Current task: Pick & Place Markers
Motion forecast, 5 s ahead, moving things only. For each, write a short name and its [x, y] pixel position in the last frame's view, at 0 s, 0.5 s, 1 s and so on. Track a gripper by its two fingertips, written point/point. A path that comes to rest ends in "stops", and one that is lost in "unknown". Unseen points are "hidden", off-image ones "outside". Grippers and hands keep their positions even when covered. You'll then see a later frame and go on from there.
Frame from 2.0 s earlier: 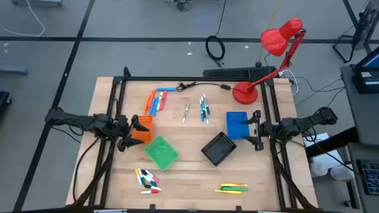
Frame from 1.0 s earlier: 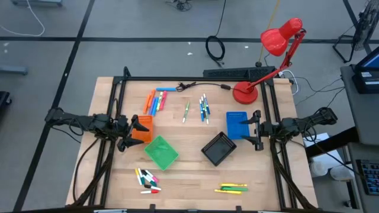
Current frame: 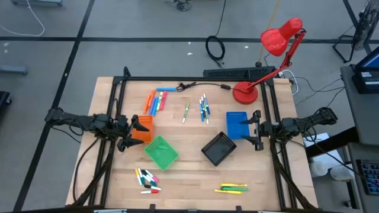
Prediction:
robot's right gripper: [239, 136]/[238, 125] [239, 136]/[238, 125] [240, 134]/[238, 126] [252, 146]/[244, 137] [239, 193]/[234, 180] [227, 201]/[227, 189] [230, 203]/[230, 191] [234, 202]/[234, 190] [229, 195]/[230, 184] [227, 187]/[227, 182] [226, 189]/[226, 188]

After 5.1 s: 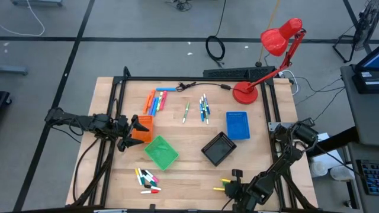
yellow marker: [226, 190] [223, 183] [223, 159] [235, 134] [240, 125] [239, 126] stops
robot's right gripper: [226, 190]/[226, 189] [222, 185]/[222, 184] [222, 156]/[222, 156] [234, 131]/[235, 130] [241, 125]/[241, 125] [236, 125]/[238, 124] [226, 133]/[227, 131] [238, 186]/[235, 182] [220, 208]/[218, 196] [235, 200]/[235, 193] [237, 193]/[237, 187]

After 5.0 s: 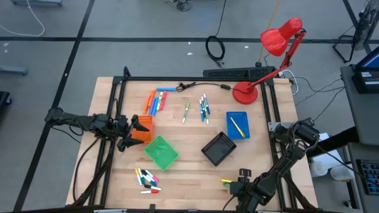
green marker: [236, 188] [236, 188] [236, 188] [236, 188] [236, 188] [236, 188] [236, 188] [236, 188] [236, 183] [234, 171] [233, 159]
robot's right gripper: [237, 193]/[237, 187] [237, 190]/[238, 185] [238, 186]/[238, 186] [237, 186]/[237, 186] [237, 186]/[237, 185] [237, 186]/[237, 185] [237, 186]/[237, 185] [237, 186]/[237, 185] [236, 188]/[236, 187] [233, 183]/[233, 182] [232, 158]/[232, 158]

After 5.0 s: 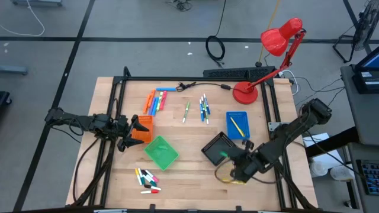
green marker: [233, 159] [237, 134] [237, 130] [237, 125] [236, 128] stops
robot's right gripper: [232, 158]/[232, 158] [238, 133]/[239, 133] [243, 127]/[243, 127] [239, 125]/[240, 124] [238, 125]/[240, 124] [218, 139]/[218, 136] [226, 201]/[221, 192] [230, 193]/[229, 184] [234, 187]/[234, 179] [238, 181]/[238, 176] [238, 178]/[238, 178]

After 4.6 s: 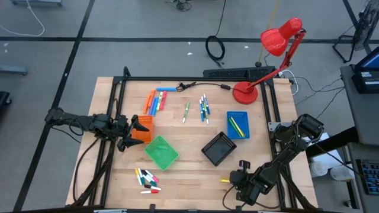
yellow marker: [234, 182] [234, 181] [233, 180] [233, 180] [233, 179] [232, 178] [232, 161] [232, 134] [239, 125] [237, 126] [235, 128]
robot's right gripper: [238, 180]/[238, 177] [238, 178]/[238, 178] [237, 178]/[237, 177] [236, 177]/[236, 177] [236, 177]/[236, 177] [234, 182]/[234, 182] [228, 164]/[228, 163] [231, 133]/[231, 132] [239, 124]/[240, 123] [239, 124]/[242, 122] [218, 135]/[219, 131]

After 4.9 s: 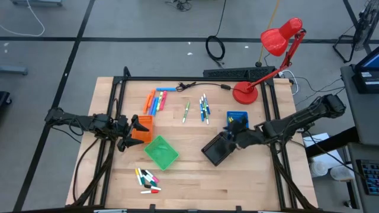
robot's right gripper: [221, 131]/[223, 128] [216, 143]/[216, 139] [213, 143]/[213, 139] [216, 139]/[216, 134] [215, 133]/[216, 129] [214, 125]/[215, 121] [211, 109]/[213, 104] [204, 103]/[208, 98] [205, 107]/[209, 103] stops

